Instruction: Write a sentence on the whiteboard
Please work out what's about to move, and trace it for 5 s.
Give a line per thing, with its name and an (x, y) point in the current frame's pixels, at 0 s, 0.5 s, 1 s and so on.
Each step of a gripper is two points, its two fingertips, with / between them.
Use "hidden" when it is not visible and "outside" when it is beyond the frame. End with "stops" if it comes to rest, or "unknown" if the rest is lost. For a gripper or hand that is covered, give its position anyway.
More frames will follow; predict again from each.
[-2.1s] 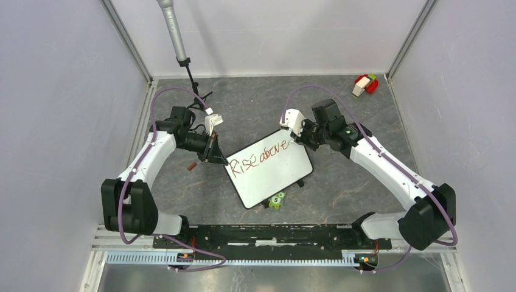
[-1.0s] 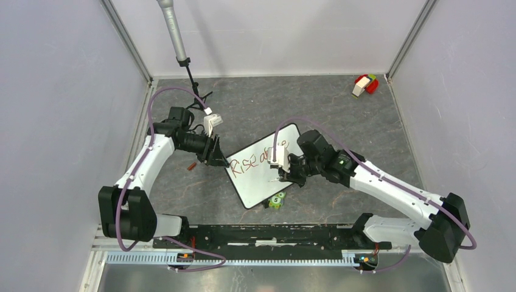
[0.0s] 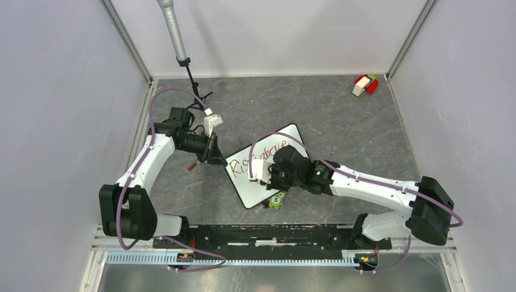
robot's right gripper: (267, 183)/(267, 181) (269, 180)/(269, 179) (269, 181)/(269, 180) (272, 187)/(272, 186) (268, 179)/(268, 178) (267, 179)/(267, 177) (269, 179)/(269, 177) (271, 180)/(271, 178) (271, 180)/(272, 178) (278, 177)/(278, 175) (275, 175)/(275, 173)

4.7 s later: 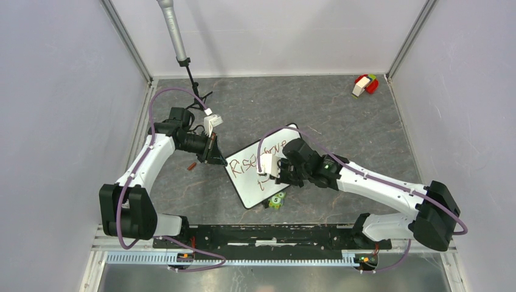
white marker pen: (272, 177) (269, 175) (272, 184) (272, 182) (278, 176) (282, 171) (284, 169) (283, 168) (280, 170) stops
robot's right gripper: (277, 177)/(277, 175) (274, 175)/(274, 173) (280, 186)/(280, 184) (281, 183)/(281, 181) (281, 180)/(281, 178) (287, 173)/(287, 172) (287, 172)/(287, 171) (287, 171)/(288, 169) (286, 172)/(286, 171) (284, 178)/(284, 176) (286, 177)/(286, 175)

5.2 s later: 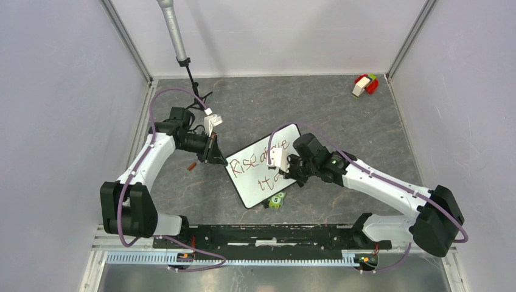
robot's right gripper: (287, 174)/(287, 173) (287, 169)/(287, 167) (289, 175)/(289, 173) (288, 170)/(288, 168) (289, 163)/(289, 161) (293, 174)/(293, 172) (291, 165)/(292, 163) (292, 161)/(292, 160) (297, 171)/(297, 170) stops

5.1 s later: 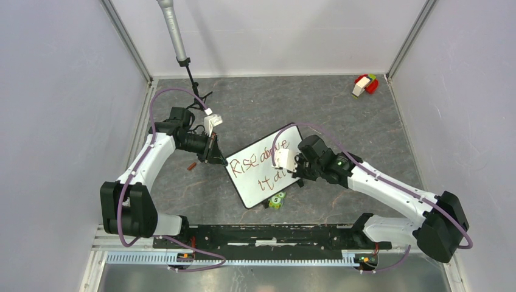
white marker pen: (288, 172) (286, 168) (283, 161) (283, 156) (282, 154) (281, 153) (276, 148) (262, 146) (258, 155) (255, 162) (251, 166)
red marker cap: (191, 166) (191, 166) (191, 166) (191, 166) (191, 166) hidden (194, 155) (220, 153) (230, 162) (233, 168) (233, 170)
robot's left gripper: (228, 163)/(228, 163) (225, 162)/(229, 165) (194, 135)/(205, 143) (182, 159)/(193, 164) (186, 164)/(195, 169) (193, 167)/(193, 167) (191, 152)/(191, 152) (220, 154)/(220, 154) (230, 165)/(230, 165) (231, 169)/(231, 169) (231, 171)/(231, 171)
robot's right gripper: (300, 170)/(300, 168) (296, 167)/(296, 165) (283, 160)/(283, 158) (280, 154)/(280, 152) (279, 153)/(279, 151) (278, 152)/(279, 151) (275, 146)/(275, 145) (262, 145)/(263, 143) (259, 156)/(259, 155) (256, 161)/(256, 160) (254, 164)/(254, 163)

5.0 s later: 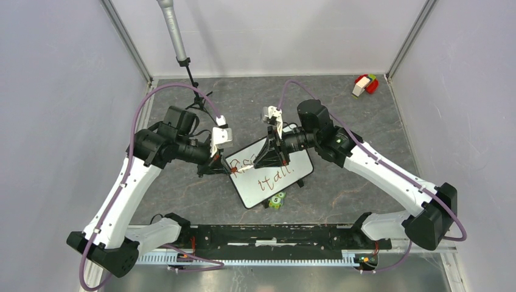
white marker pen: (252, 166) (251, 166) (250, 167) (250, 167) (252, 164) (255, 160) (255, 161) (250, 160) (220, 144) (200, 148) (198, 160)
red marker cap: (233, 170) (232, 172) (234, 172) (236, 171) (240, 168) (242, 164) (243, 166) (239, 165) (210, 153) (191, 158) (188, 169)
robot's left gripper: (231, 171)/(231, 171) (231, 173)/(231, 173) (232, 173)/(232, 173) (236, 172)/(236, 172) (243, 154)/(244, 161) (237, 154)/(239, 168) (245, 169)/(245, 169) (243, 168)/(243, 168) (223, 151)/(223, 151) (188, 161)/(188, 161) (187, 172)/(188, 173)
robot's right gripper: (254, 164)/(254, 163) (255, 164)/(254, 162) (253, 166)/(253, 164) (248, 167)/(248, 165) (251, 161)/(250, 160) (256, 155)/(256, 154) (255, 162)/(254, 161) (254, 162)/(253, 158) (276, 130)/(277, 116) (291, 133)/(294, 118) (304, 136)/(309, 123)

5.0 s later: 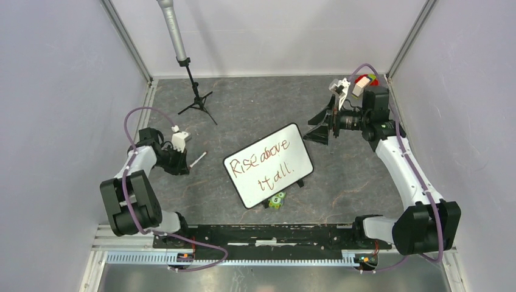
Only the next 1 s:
robot's left gripper: (187, 171)/(188, 172) (185, 173)/(191, 176) (169, 141)/(186, 150)
robot's right gripper: (303, 136)/(308, 123) (308, 141)/(314, 127) (324, 131)/(333, 117)

